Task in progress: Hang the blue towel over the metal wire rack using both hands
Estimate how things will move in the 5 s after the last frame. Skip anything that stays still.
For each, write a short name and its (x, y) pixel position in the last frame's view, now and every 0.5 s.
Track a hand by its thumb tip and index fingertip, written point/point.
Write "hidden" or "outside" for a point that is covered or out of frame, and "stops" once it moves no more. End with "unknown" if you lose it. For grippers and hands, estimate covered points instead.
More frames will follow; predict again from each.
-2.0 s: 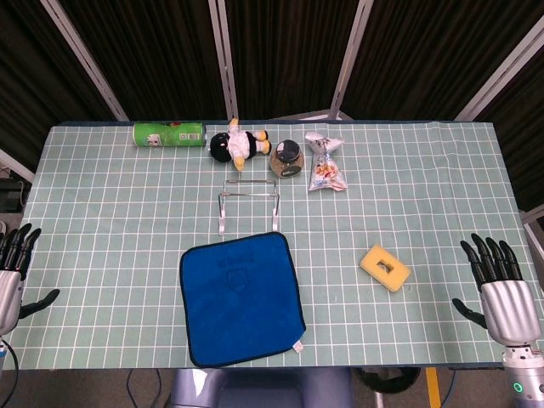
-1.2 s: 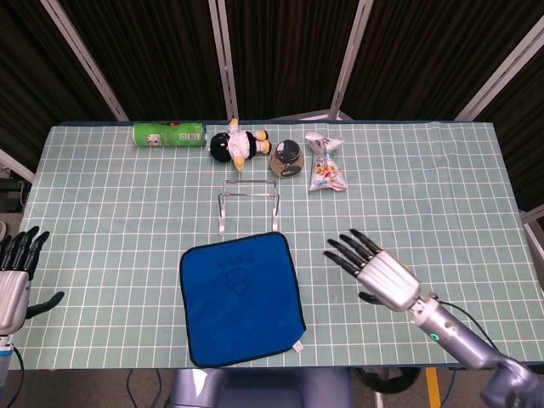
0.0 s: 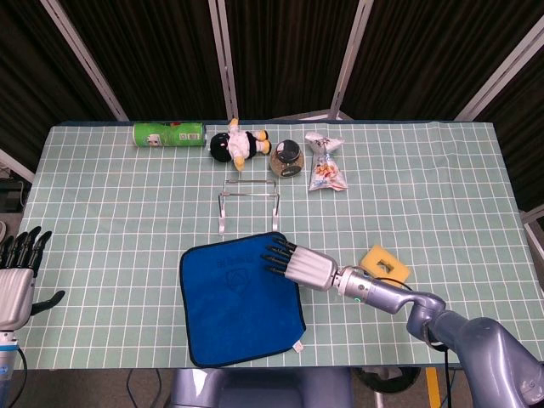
left robot hand: (64, 293)/(50, 232) (65, 293)/(53, 233) (65, 293)/(54, 233) (72, 294)/(63, 235) (102, 298)/(104, 247) (154, 305)/(175, 275) (171, 306)/(192, 285) (183, 306)/(202, 289) (195, 303)/(211, 292) (202, 301)/(218, 289) (207, 298)/(220, 287)

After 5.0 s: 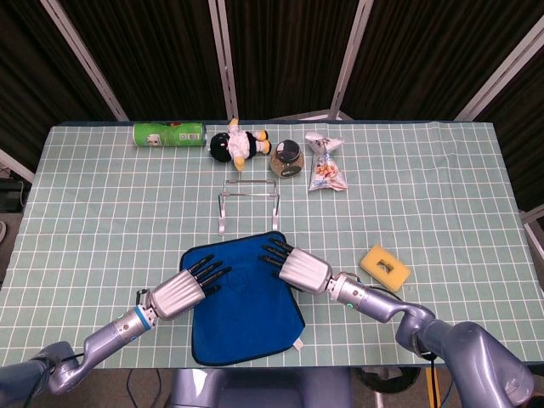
blue towel: (243, 298) (244, 298) (245, 292) (236, 265) (235, 231) (229, 201) (227, 205) (229, 206) (235, 210) stops
left robot hand: (207, 298)/(220, 287) (210, 298)/(218, 292) (210, 288)/(216, 282) (194, 256)/(204, 244) (189, 221)/(200, 205) (181, 190)/(190, 173) (180, 188)/(190, 173) (184, 189)/(192, 175) (188, 196)/(196, 183) stops
right robot hand: (279, 278)/(273, 273) (279, 279)/(274, 273) (280, 275)/(274, 269) (281, 264)/(271, 250) (284, 224)/(275, 210) (279, 189)/(270, 176) (277, 196)/(270, 184) (278, 199)/(271, 187) (288, 199)/(283, 189) (294, 198)/(289, 187) (296, 199)/(291, 189)

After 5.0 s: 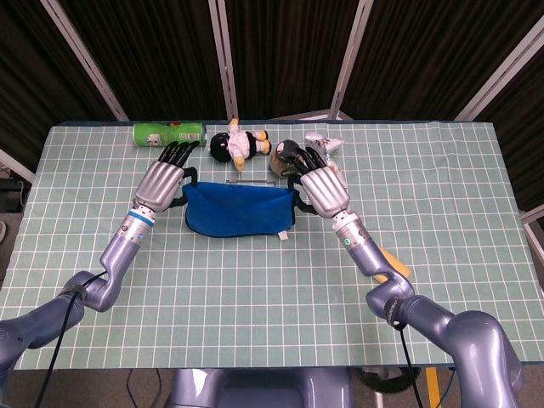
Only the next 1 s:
left robot hand: (187, 198)/(194, 184) (180, 205)/(188, 163) (154, 214)/(157, 156)
right robot hand: (296, 199)/(291, 189) (301, 209)/(285, 178) (337, 225)/(322, 176)

